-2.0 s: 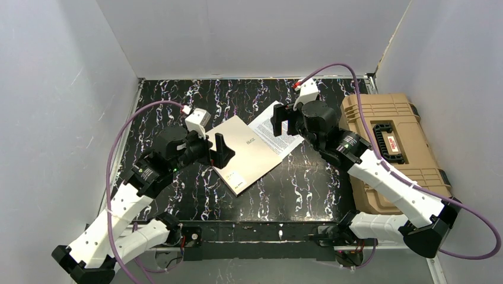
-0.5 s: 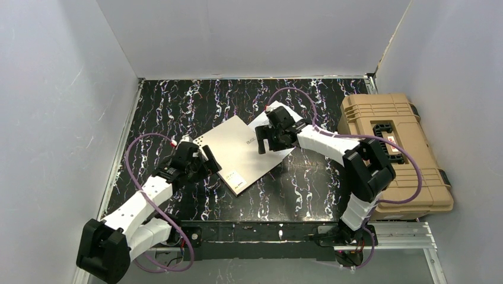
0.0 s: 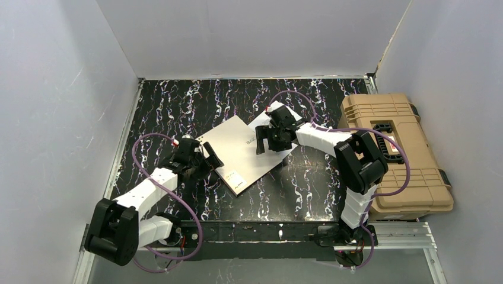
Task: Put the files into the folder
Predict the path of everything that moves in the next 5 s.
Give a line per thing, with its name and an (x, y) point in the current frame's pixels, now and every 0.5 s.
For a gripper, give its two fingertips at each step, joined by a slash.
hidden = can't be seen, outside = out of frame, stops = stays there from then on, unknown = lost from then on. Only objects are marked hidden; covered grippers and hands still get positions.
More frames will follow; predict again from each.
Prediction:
beige folder with black interior: (239, 155) (239, 155) (233, 156) (229, 157) (226, 157) stops
white printed paper sheets: (270, 133) (270, 134) (272, 138) (274, 144) (277, 151) stops
robot's left gripper: (204, 176)/(221, 164) (204, 175)/(220, 162) (198, 174)/(215, 161) (188, 165)/(207, 152) (205, 162)/(223, 151) (208, 167)/(226, 156) (204, 169)/(222, 159) (200, 171)/(219, 160) (194, 173)/(212, 161) (186, 179)/(205, 166) (189, 171)/(208, 159)
robot's right gripper: (257, 152)/(275, 150) (257, 154)/(274, 152) (251, 161)/(268, 159) (241, 176)/(257, 172) (249, 160)/(268, 154) (255, 163)/(274, 155) (258, 162)/(277, 155) (262, 157)/(281, 151) (273, 148)/(293, 143) (287, 141)/(307, 138) (279, 142)/(300, 138)

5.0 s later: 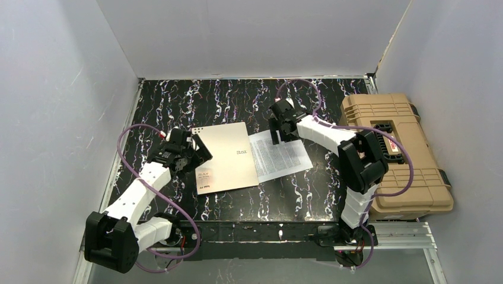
white printed paper sheets: (277, 153) (277, 153) (277, 153) (277, 153) (274, 150) (260, 139) (256, 137) stops
robot's left gripper: (189, 171)/(208, 158) (207, 169)/(225, 157) (209, 179)/(227, 168) (204, 180)/(223, 169) (201, 180)/(220, 170) (198, 180)/(218, 170) (195, 181)/(215, 171) (194, 182)/(214, 172) (194, 182)/(214, 172) (190, 186)/(211, 176) (190, 186)/(210, 176)
robot's right gripper: (279, 141)/(299, 137) (264, 165)/(282, 158) (274, 184)/(288, 180) (276, 183)/(279, 182) (271, 174)/(271, 174) (271, 155)/(271, 155) (281, 145)/(281, 145) (263, 132)/(263, 132) (241, 125)/(241, 125) (229, 116)/(229, 116) (229, 118)/(229, 118)

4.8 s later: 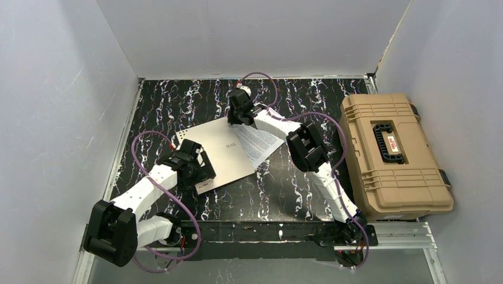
white printed paper sheets: (256, 137) (256, 138) (258, 140) (269, 152) (279, 163) (284, 168) (284, 169) (284, 169) (286, 167) (295, 158) (305, 153)
robot's left gripper: (189, 187)/(210, 178) (196, 177)/(216, 166) (198, 177)/(217, 166) (194, 176)/(213, 164) (190, 175)/(208, 164) (187, 177)/(206, 165) (185, 177)/(204, 165) (182, 172)/(202, 161) (181, 172)/(202, 162) (181, 173)/(202, 163) (176, 174)/(197, 164)
robot's right gripper: (229, 118)/(229, 118) (231, 119)/(231, 119) (236, 123)/(236, 123) (247, 130)/(247, 130) (268, 138)/(268, 138) (286, 140)/(286, 140) (265, 173)/(265, 173) (263, 198)/(263, 198) (256, 187)/(256, 187) (268, 161)/(268, 161) (278, 143)/(278, 143)

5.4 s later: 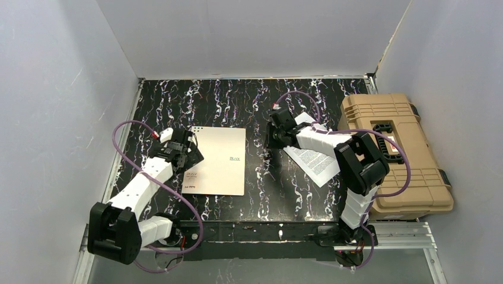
beige folder with black interior: (215, 160) (219, 159) (224, 157) (231, 159) (238, 161) (239, 161) (237, 159) (236, 158) (240, 155) stops
robot's left gripper: (174, 174)/(194, 161) (181, 174)/(200, 163) (193, 171)/(212, 163) (208, 171)/(227, 165) (211, 178)/(230, 171) (211, 181)/(230, 174) (211, 185)/(228, 177) (213, 186)/(229, 178) (218, 180)/(232, 172) (221, 175)/(233, 167) (219, 173)/(232, 165)
robot's right gripper: (264, 146)/(269, 146) (249, 158)/(259, 159) (248, 161)/(258, 162) (258, 169)/(268, 170) (263, 172)/(271, 173) (263, 166)/(270, 168) (258, 156)/(263, 158) (257, 151)/(261, 155) (255, 155)/(258, 160) (259, 160)/(261, 163) (265, 155)/(265, 155)

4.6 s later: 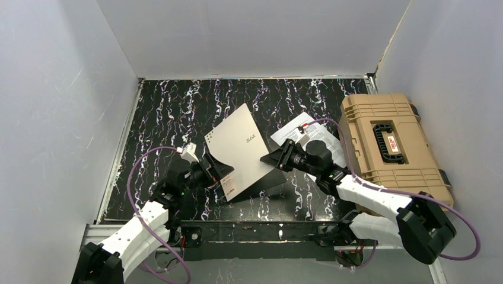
beige folder with black interior: (242, 155) (242, 155) (245, 155) (246, 155) (249, 156) (252, 158) (248, 161) (244, 166) stops
robot's left gripper: (220, 175)/(233, 167) (219, 169)/(233, 160) (215, 149)/(232, 142) (213, 143)/(232, 134) (214, 142)/(223, 138) (214, 141)/(214, 141) (207, 145)/(208, 145) (183, 151)/(200, 148) (185, 157)/(205, 153) (198, 178)/(218, 169) (201, 182)/(221, 172)
robot's right gripper: (261, 158)/(264, 159) (265, 155)/(265, 155) (254, 152)/(254, 152) (241, 154)/(241, 154) (231, 162)/(231, 162) (217, 169)/(225, 162) (230, 165)/(250, 151) (242, 167)/(260, 157) (246, 172)/(258, 166) (246, 173)/(253, 170) (245, 171)/(248, 170)

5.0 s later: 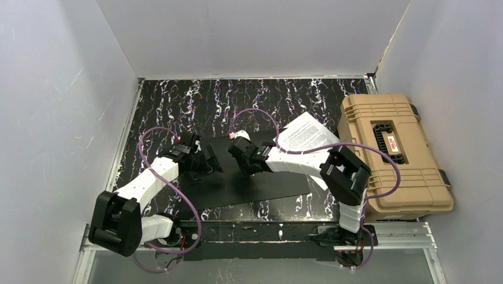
robot's right gripper: (245, 171)/(248, 170) (245, 171)/(247, 170) (247, 171)/(248, 171) (248, 172)/(248, 172) (249, 172)/(249, 172) (251, 172)/(251, 172) (248, 164)/(248, 164) (253, 151)/(253, 151) (267, 159)/(267, 159) (253, 168)/(253, 168) (247, 168)/(247, 168)

